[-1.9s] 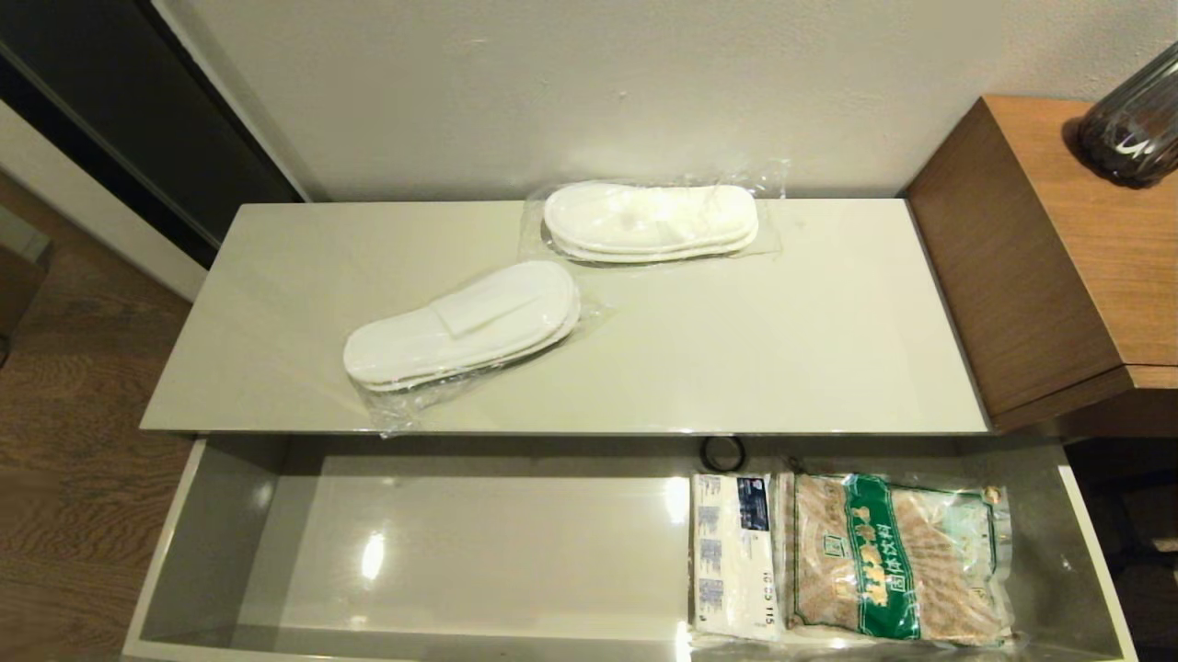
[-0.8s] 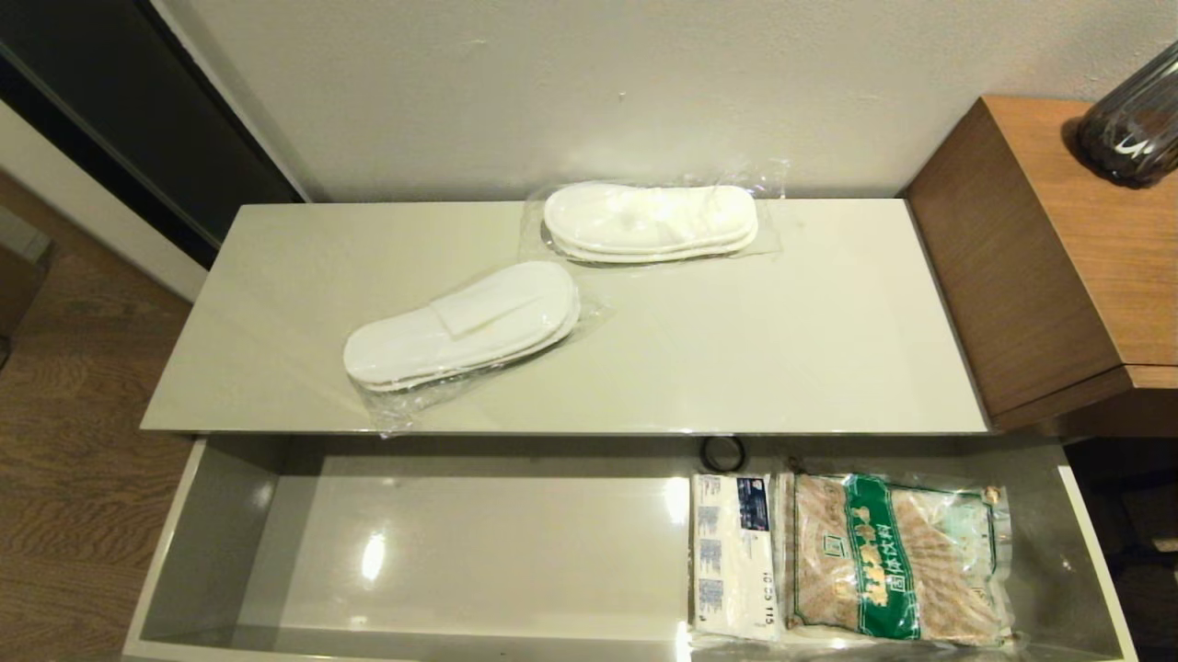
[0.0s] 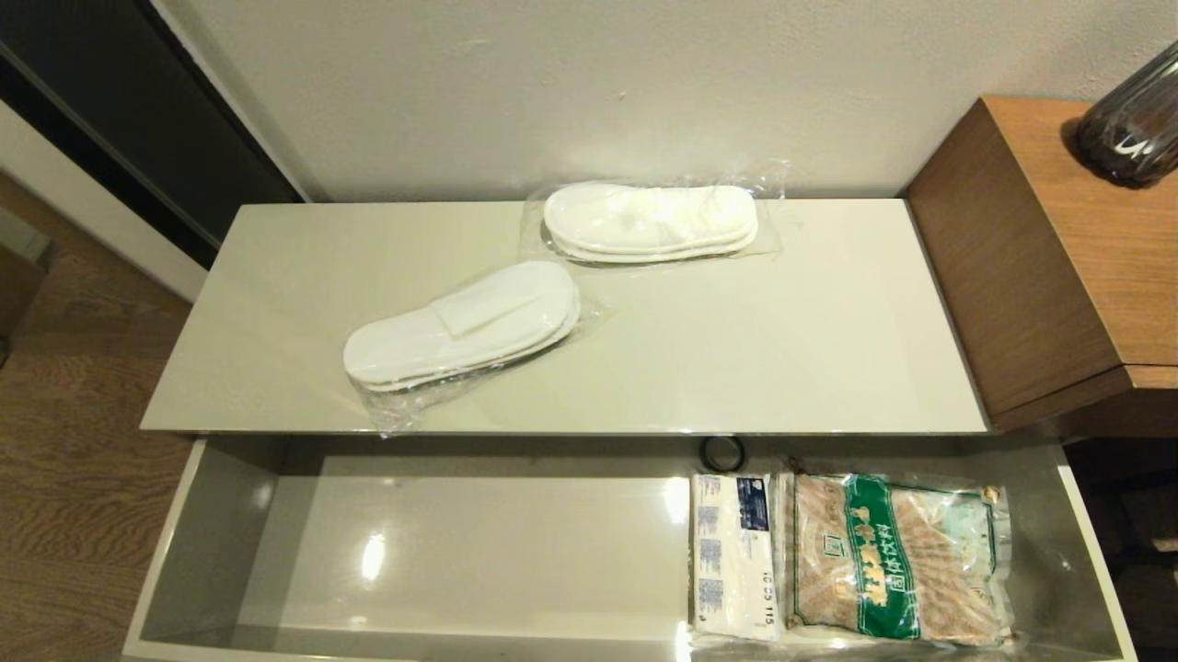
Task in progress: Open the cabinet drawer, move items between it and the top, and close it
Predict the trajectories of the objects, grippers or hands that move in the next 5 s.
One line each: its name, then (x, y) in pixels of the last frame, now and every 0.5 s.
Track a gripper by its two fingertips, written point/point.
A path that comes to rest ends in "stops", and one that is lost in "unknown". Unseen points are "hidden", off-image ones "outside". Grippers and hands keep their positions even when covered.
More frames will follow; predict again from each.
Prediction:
wrapped white slippers: (464, 329) (464, 329) (464, 329) (464, 329) (464, 329) (464, 329) (464, 329) (464, 329) (462, 325) (455, 312) (378, 359)
robot's left gripper: outside outside (162, 411)/(167, 413) (252, 351)/(255, 354) (317, 373)/(340, 404) (365, 376)/(408, 436) (390, 353)/(442, 417) (401, 337)/(456, 399) (408, 341)/(445, 383) (415, 348)/(425, 357) (368, 343)/(380, 350)

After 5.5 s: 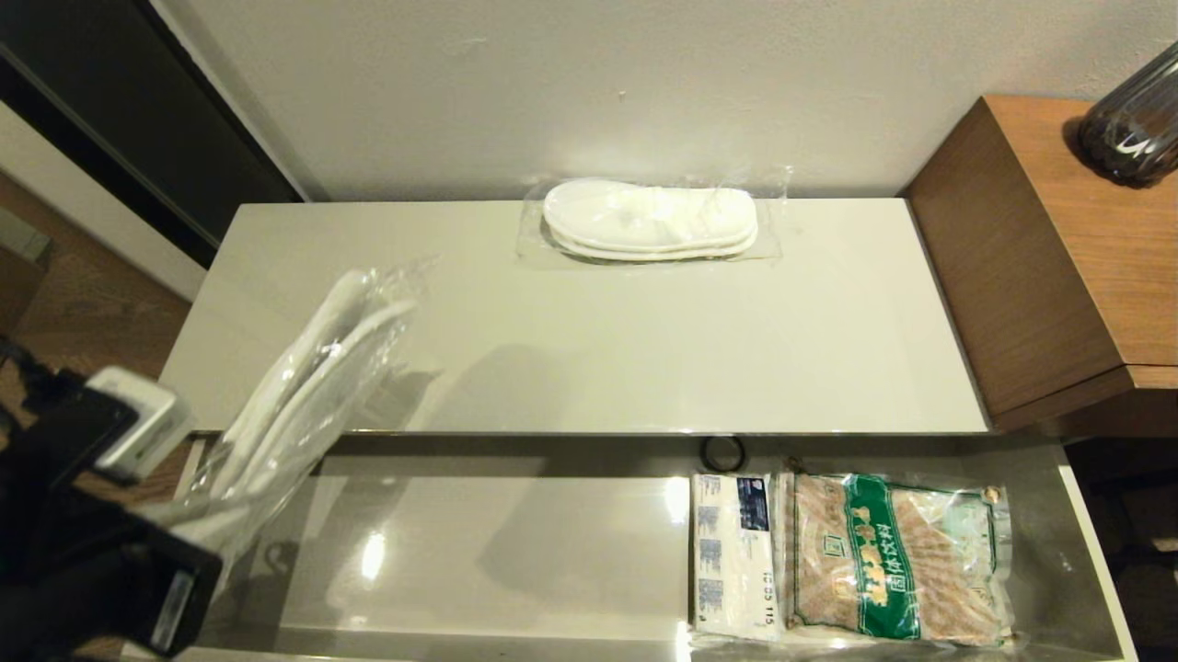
wrapped white slippers: (302, 408) (290, 562) (321, 555) (356, 536) (391, 521) (430, 517) (440, 522) stops
robot's left gripper: (238, 508)/(255, 516) outside (288, 632)/(302, 638) (333, 597)/(347, 600) (388, 541)/(400, 543) (428, 536)/(439, 539) (443, 526)/(454, 528) (444, 523)/(454, 525) (426, 516)/(437, 518) (404, 521)/(450, 531) (373, 484)/(452, 501)

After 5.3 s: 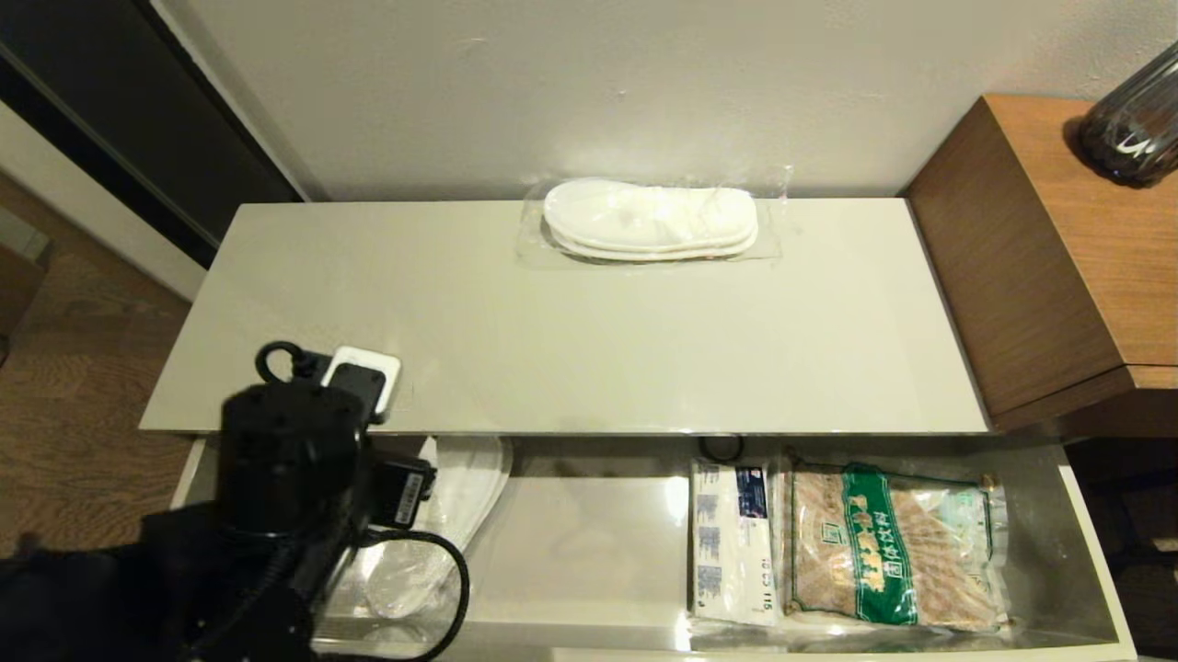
wrapped white slippers: (652, 219) (652, 219) (652, 219) (652, 219) (652, 219) (652, 219) (654, 217) (656, 216) (659, 212) (632, 215) (559, 260)
robot's left gripper: (336, 425)/(434, 451) (364, 317)/(455, 374) (464, 220)/(535, 281) (505, 217)/(565, 275) (529, 206)/(583, 264) (544, 217)/(593, 274) (558, 206)/(604, 262) (569, 203)/(610, 260) (585, 225)/(595, 238) (569, 214)/(571, 216) (472, 279)/(475, 281)

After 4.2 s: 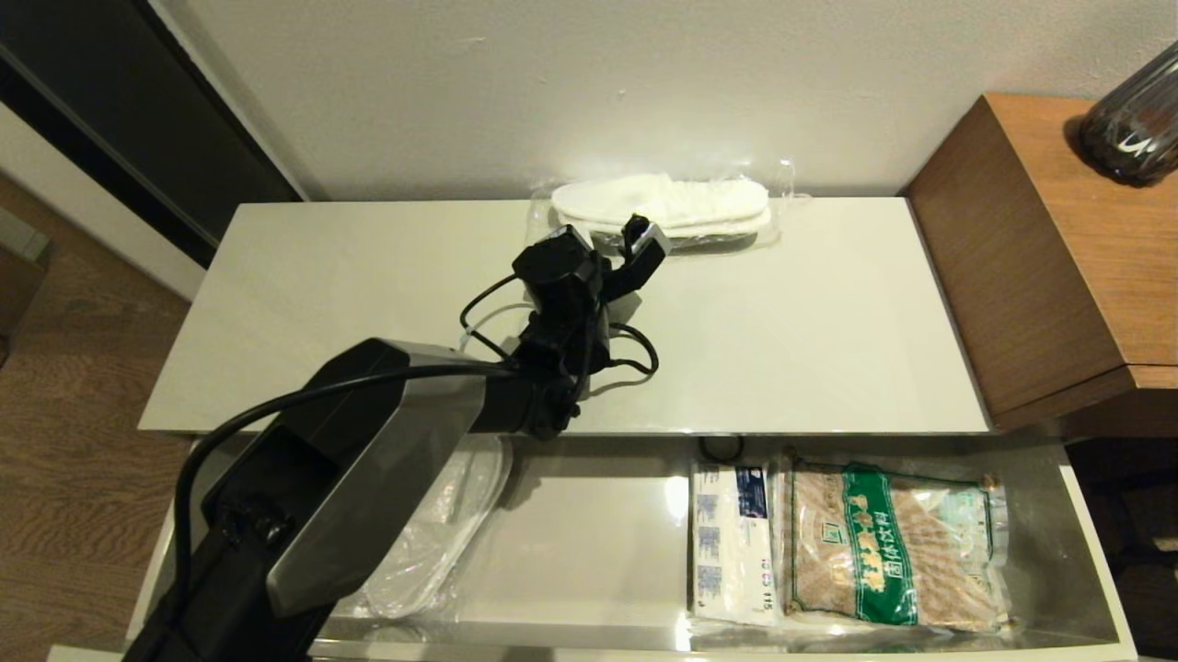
wrapped white slippers: (661, 210) (612, 218) (521, 290) (427, 367) (376, 460) (334, 556) (332, 558) (335, 530) stops
robot's left gripper: (588, 227)/(590, 230) (546, 239)/(548, 242) (424, 301)/(427, 303) (330, 405)/(334, 408) (243, 570)/(248, 573) outside (320, 599)/(324, 601) (337, 563)/(351, 564) (304, 533)/(367, 543) (243, 544)/(339, 567) (132, 589)/(190, 597)

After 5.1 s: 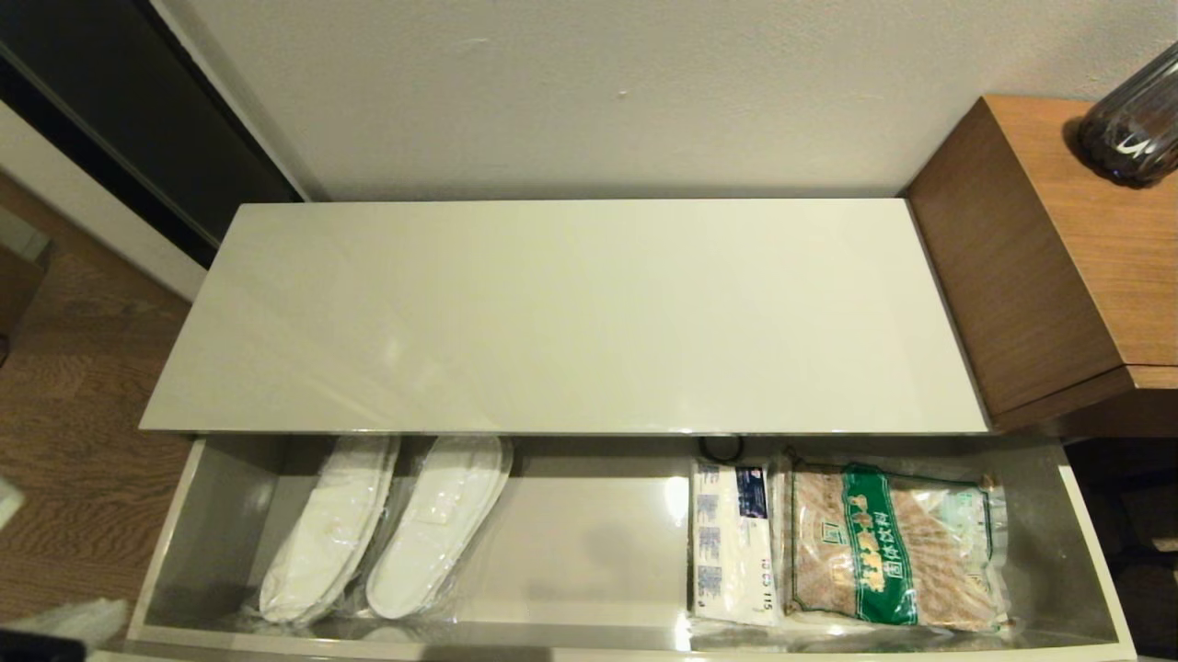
glossy cream cabinet drawer: (630, 542) (630, 542) (630, 542) (630, 542) (630, 542) (630, 542) (630, 518) (630, 492) (630, 465) (628, 460) (627, 455)
robot's left gripper: (117, 614)/(142, 617) outside outside outside outside outside outside (340, 609)/(344, 608) (351, 528)/(354, 527) (334, 507)/(338, 506) (169, 573)/(175, 571)

